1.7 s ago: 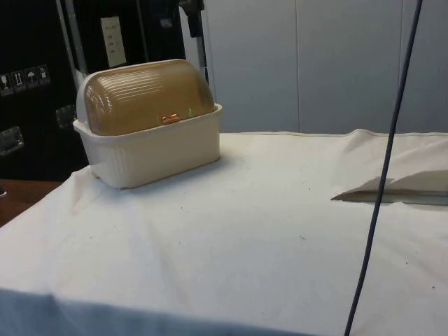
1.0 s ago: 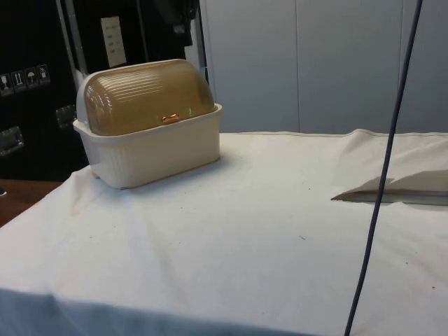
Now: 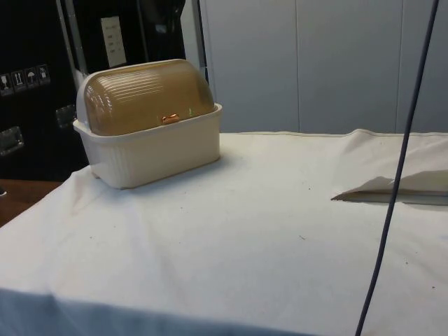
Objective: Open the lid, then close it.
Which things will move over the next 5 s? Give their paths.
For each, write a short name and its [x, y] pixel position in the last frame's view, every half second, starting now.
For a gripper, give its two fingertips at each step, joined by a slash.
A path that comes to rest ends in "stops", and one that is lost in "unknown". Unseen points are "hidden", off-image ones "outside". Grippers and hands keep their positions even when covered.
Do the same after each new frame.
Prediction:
black robot gripper: [163, 48]/[166, 46] [159, 59]/[162, 58] [157, 75]/[159, 74] [156, 94]/[159, 93] [157, 114]/[160, 113] [160, 134]/[163, 133] [161, 144]/[164, 144] [162, 146]/[165, 146] [171, 143]/[174, 142] [174, 139]/[176, 138] [176, 139]/[178, 138]

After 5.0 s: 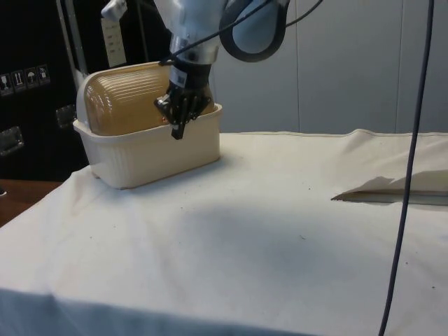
translucent bread box lid: [148, 97] [148, 97] [148, 97] [148, 97] [148, 97] [148, 97] [148, 97] [148, 97] [147, 95] [145, 93] [144, 89]
black robot gripper: [176, 139]/[178, 138] [175, 140]/[178, 139] [175, 141]/[178, 140] [177, 139]/[180, 139] [178, 136]/[181, 136] [177, 135]/[180, 135] [175, 133]/[178, 132] [175, 129]/[178, 128] [173, 123]/[176, 122] [171, 117]/[174, 116] [168, 109]/[171, 108]

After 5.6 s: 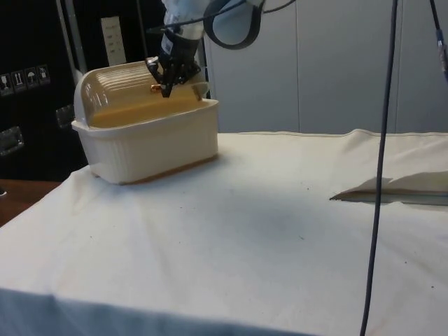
black robot gripper: [165, 97]/[167, 96] [161, 82]/[163, 81] [156, 69]/[159, 68] [148, 61]/[151, 60] [144, 48]/[147, 47] [143, 40]/[146, 39] [142, 34]/[145, 33] [139, 36]/[141, 35] [135, 38]/[138, 37] [135, 47]/[138, 46] [138, 54]/[141, 53]

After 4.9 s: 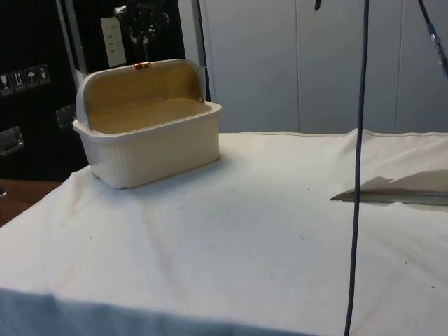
translucent bread box lid: [142, 87] [142, 87] [142, 87] [142, 87] [143, 87] [143, 85] [144, 83] [145, 86] [146, 91] [148, 98] [148, 98]
black robot gripper: [138, 53]/[141, 52] [140, 57]/[143, 57] [139, 64]/[142, 63] [140, 67]/[143, 66] [140, 68]/[142, 68] [141, 69]/[144, 68] [142, 73]/[145, 72] [143, 82]/[146, 82] [145, 94]/[148, 93] [148, 101]/[150, 100] [152, 100]/[155, 99]

